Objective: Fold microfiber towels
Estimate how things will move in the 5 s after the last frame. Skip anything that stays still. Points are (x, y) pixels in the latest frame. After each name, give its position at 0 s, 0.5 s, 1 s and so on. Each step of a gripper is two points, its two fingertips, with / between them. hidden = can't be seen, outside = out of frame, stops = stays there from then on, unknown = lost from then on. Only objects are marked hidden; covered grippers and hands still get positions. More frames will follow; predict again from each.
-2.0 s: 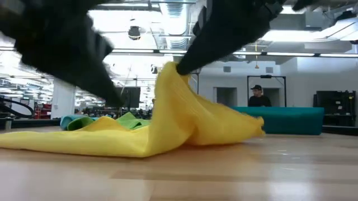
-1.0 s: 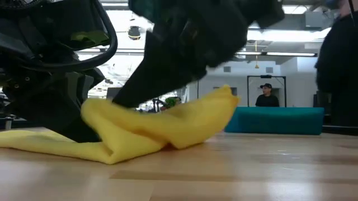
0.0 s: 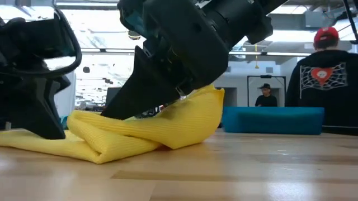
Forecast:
yellow microfiber towel: (128, 131) (139, 131) (165, 151) (165, 151) (163, 146) (159, 145) (157, 146) (157, 147) (157, 147) (162, 144) (165, 136)
robot's left gripper: (62, 142)/(62, 142) (82, 116)/(82, 116) (105, 42)/(105, 42) (84, 127)/(84, 127) (81, 144)/(81, 144) (117, 94)/(117, 94) (113, 75)/(113, 75) (106, 139)/(106, 139) (107, 148)/(107, 148) stops
robot's right gripper: (106, 124)/(107, 124) (105, 117)/(111, 116) (159, 49)/(159, 58) (233, 110)/(227, 108) (239, 156)/(237, 153) (234, 117)/(236, 120) (185, 49)/(175, 55) (120, 128)/(113, 120) outside/(89, 185) (112, 195)/(113, 192) (131, 127)/(131, 127)

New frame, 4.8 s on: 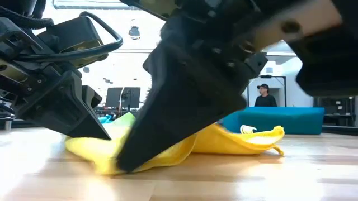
yellow microfiber towel: (167, 142) (163, 128) (149, 122) (136, 123) (134, 148) (134, 147) (134, 147) (134, 147) (136, 148) (137, 143) (137, 134)
robot's left gripper: (107, 148)/(107, 148) (115, 130)/(115, 130) (96, 98)/(96, 98) (90, 119)/(90, 119) (83, 100)/(83, 100) (81, 120)/(81, 120) (81, 120)/(81, 120) (82, 120)/(82, 120) (81, 121)/(81, 121) (81, 121)/(81, 121) (96, 50)/(96, 50)
robot's right gripper: (134, 171)/(134, 171) (121, 93)/(121, 93) (104, 56)/(104, 56) (84, 48)/(84, 48) (86, 53)/(87, 54) (48, 53)/(52, 57) (14, 115)/(49, 110) outside/(34, 163) outside/(55, 194) (57, 133)/(58, 132) (73, 111)/(74, 111)

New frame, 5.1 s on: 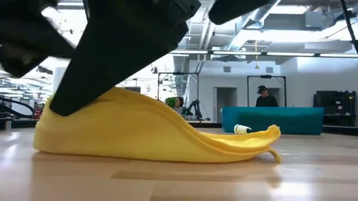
yellow microfiber towel: (137, 132) (136, 131) (133, 132) (131, 119) (113, 120) (94, 122) (76, 123) (77, 130) (77, 135) (73, 135) (68, 134)
robot's left gripper: (81, 60)/(81, 60) (83, 121)/(83, 121) (57, 148)/(57, 148) (43, 154)/(43, 154) (39, 132)/(39, 132) outside outside outside outside (8, 102)/(8, 102) (21, 112)/(21, 112)
robot's right gripper: (71, 110)/(71, 109) (66, 106)/(67, 105) (71, 108)/(72, 107) (74, 86)/(74, 86) (42, 64)/(42, 64) (40, 61)/(41, 61) (17, 74)/(20, 74) (13, 100)/(15, 100) (4, 110)/(7, 110) outside/(0, 121) outside/(1, 107)

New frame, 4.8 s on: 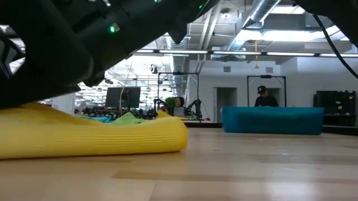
yellow microfiber towel: (70, 134) (67, 134) (66, 137) (66, 137) (66, 137) (66, 137) (65, 135) (63, 135) (60, 136) stops
robot's left gripper: (20, 106)/(20, 106) (22, 113)/(22, 113) (19, 111)/(19, 111) (26, 81)/(26, 80) (34, 108)/(27, 100) (30, 120)/(23, 116) (30, 116)/(29, 116) (15, 106)/(15, 106) (1, 119)/(1, 119) outside outside
robot's right gripper: outside (5, 106)/(9, 105) outside/(16, 100) (130, 59)/(130, 65) (168, 38)/(166, 48) (165, 29)/(163, 40) (163, 29)/(161, 40) (128, 94)/(129, 95) (137, 121)/(137, 121) (148, 138)/(148, 138) (146, 137)/(146, 137)

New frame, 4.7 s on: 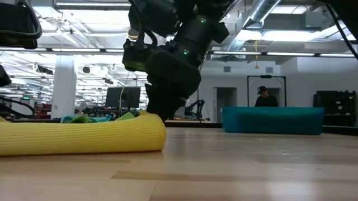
robot's left gripper: outside (1, 122)/outside (33, 68)/(27, 53) (22, 145)/(21, 145) (23, 147)/(23, 147) (30, 145)/(30, 145) (27, 94)/(27, 94) (4, 148)/(4, 148) outside outside (7, 89)/(7, 89)
robot's right gripper: (146, 137)/(146, 137) (146, 137)/(146, 137) (144, 137)/(144, 136) (147, 131)/(147, 130) (120, 54)/(121, 55) (141, 130)/(142, 130) (145, 144)/(146, 144) (146, 142)/(147, 142) (115, 75)/(115, 76) (117, 163)/(118, 163) (122, 154)/(124, 155)

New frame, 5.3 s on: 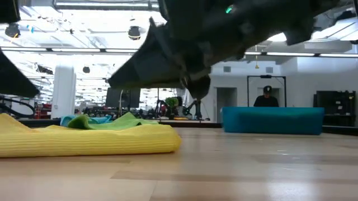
yellow microfiber towel: (65, 140) (65, 140) (67, 140) (73, 140) (77, 140) (78, 139) (84, 138) (98, 137) (100, 128) (97, 121) (92, 117)
green microfiber towel: (115, 123) (115, 123) (115, 123) (115, 123) (115, 123) (115, 123) (115, 123) (112, 117) (110, 106) (108, 95) (107, 88)
robot's left gripper: (35, 96)/(35, 96) (26, 145)/(26, 145) (19, 146)/(19, 146) (26, 100)/(26, 99) (47, 109)/(56, 100) (62, 133)/(73, 129) (77, 136)/(78, 135) (82, 116)/(82, 116) (78, 95)/(78, 95) (85, 57)/(85, 57) (80, 69)/(80, 69)
robot's right gripper: (114, 88)/(115, 88) (128, 144)/(129, 144) (130, 150)/(132, 150) (139, 109)/(142, 111) (154, 99)/(167, 104) (149, 133)/(164, 135) (160, 141)/(165, 141) (161, 119)/(162, 120) (161, 100)/(161, 100) (171, 99)/(172, 99) (177, 99)/(178, 99)

